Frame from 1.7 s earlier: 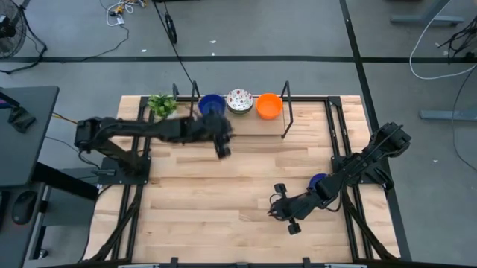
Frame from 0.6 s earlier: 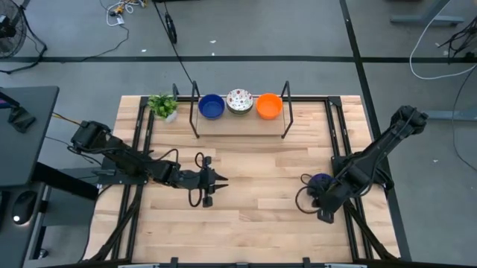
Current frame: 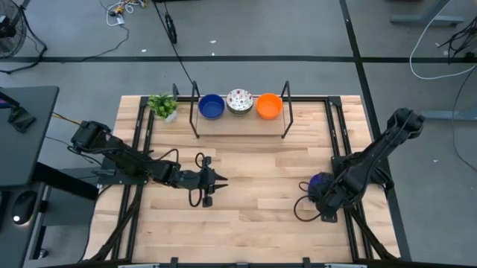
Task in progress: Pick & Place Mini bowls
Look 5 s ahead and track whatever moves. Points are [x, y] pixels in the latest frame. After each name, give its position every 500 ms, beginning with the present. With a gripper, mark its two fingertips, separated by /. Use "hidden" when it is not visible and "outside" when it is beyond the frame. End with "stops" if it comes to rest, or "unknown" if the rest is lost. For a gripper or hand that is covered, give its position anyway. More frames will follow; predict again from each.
blue mini bowl: [320, 185] [301, 186] [282, 188] [263, 188] [249, 185] [247, 184] [247, 184] [243, 180] [239, 176] [235, 172] [224, 133]
robot's left gripper: [228, 180]/[228, 185] [228, 180]/[228, 185] [228, 180]/[228, 185] [233, 188]/[232, 193] [242, 189]/[237, 200] [241, 185]/[238, 193] [239, 188]/[238, 191] [240, 186]/[237, 193] [236, 195]/[236, 195] [232, 188]/[232, 188] [225, 152]/[225, 152]
robot's right gripper: [317, 207]/[317, 198] [320, 202]/[319, 196] [310, 205]/[310, 204] [271, 201]/[271, 201] [257, 197]/[257, 197] [257, 195]/[257, 195] [257, 195]/[257, 195] [256, 195]/[255, 195] [254, 196]/[253, 195] [256, 209]/[253, 202] [268, 221]/[267, 217]

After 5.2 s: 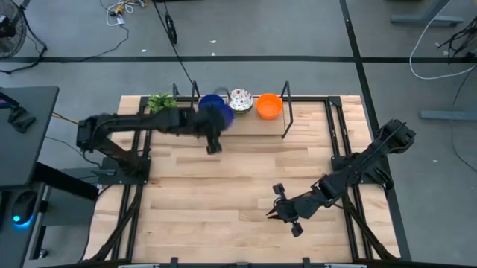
blue mini bowl: [219, 117] [211, 98] [212, 106] stops
robot's left gripper: [224, 132]/[224, 132] [218, 108]/[218, 108] [219, 112]/[219, 113] [218, 111]/[219, 112] [217, 110]/[220, 115] [225, 120]/[227, 126] [212, 164]/[211, 166] [182, 160]/[182, 160] [177, 163]/[177, 163] [181, 167]/[181, 167] [184, 162]/[184, 162]
robot's right gripper: [268, 218]/[267, 215] [267, 216]/[266, 214] [267, 216]/[266, 214] [267, 216]/[266, 215] [267, 216]/[266, 214] [267, 216]/[266, 214] [268, 210]/[268, 208] [263, 200]/[263, 198] stops

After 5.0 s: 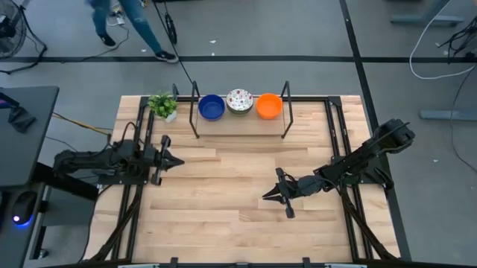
robot's right gripper: [263, 199]/[263, 197] [262, 198]/[262, 197] [277, 169]/[277, 168] [291, 146]/[291, 145] [296, 153]/[296, 153] [296, 156]/[296, 156] [293, 161]/[293, 161] [298, 153]/[298, 153] [298, 154]/[298, 153] [298, 158]/[298, 158] [299, 159]/[299, 159]

